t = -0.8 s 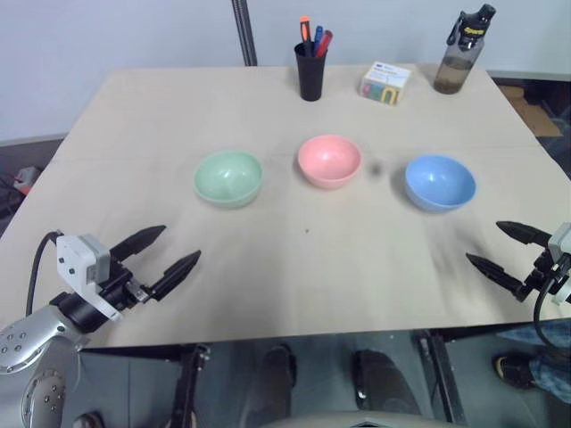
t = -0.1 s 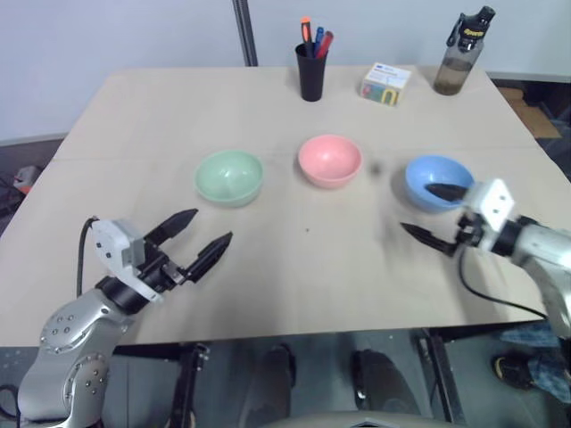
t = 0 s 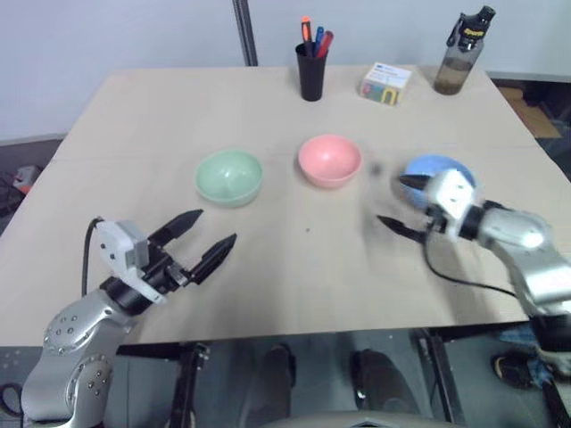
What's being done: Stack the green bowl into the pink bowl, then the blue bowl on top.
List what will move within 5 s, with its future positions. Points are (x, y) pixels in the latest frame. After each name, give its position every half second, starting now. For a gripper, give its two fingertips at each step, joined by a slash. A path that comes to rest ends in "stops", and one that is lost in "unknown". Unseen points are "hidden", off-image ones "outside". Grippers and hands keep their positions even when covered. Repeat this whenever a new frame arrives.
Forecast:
pink bowl: (329, 161) (327, 160) (332, 180) (337, 200) (339, 212) (339, 212) (346, 213) (346, 215) (345, 215) stops
green bowl: (228, 178) (228, 178) (228, 178) (228, 178) (226, 179) (218, 173) (282, 165) (338, 200) (346, 210) (344, 210) (341, 210)
blue bowl: (439, 183) (439, 183) (439, 183) (439, 183) (439, 183) (439, 183) (439, 183) (439, 183) (437, 182) (407, 189) (359, 200)
left gripper: (203, 210)/(236, 234) (201, 230)/(234, 259) (200, 213)/(235, 242) (199, 196)/(237, 224) (204, 184)/(242, 209) (217, 182)/(234, 195) (287, 194)/(293, 202) (339, 190)/(340, 216) (296, 182)/(308, 223) (261, 185)/(282, 229) (248, 196)/(271, 235)
right gripper: (398, 179)/(377, 216) (336, 171)/(319, 191) (329, 183)/(316, 214) (321, 195)/(313, 237) (324, 196)/(315, 244) (341, 187)/(325, 234) (408, 196)/(384, 237) (434, 196)/(406, 235) (427, 185)/(407, 215) (395, 185)/(382, 212) (349, 196)/(343, 224)

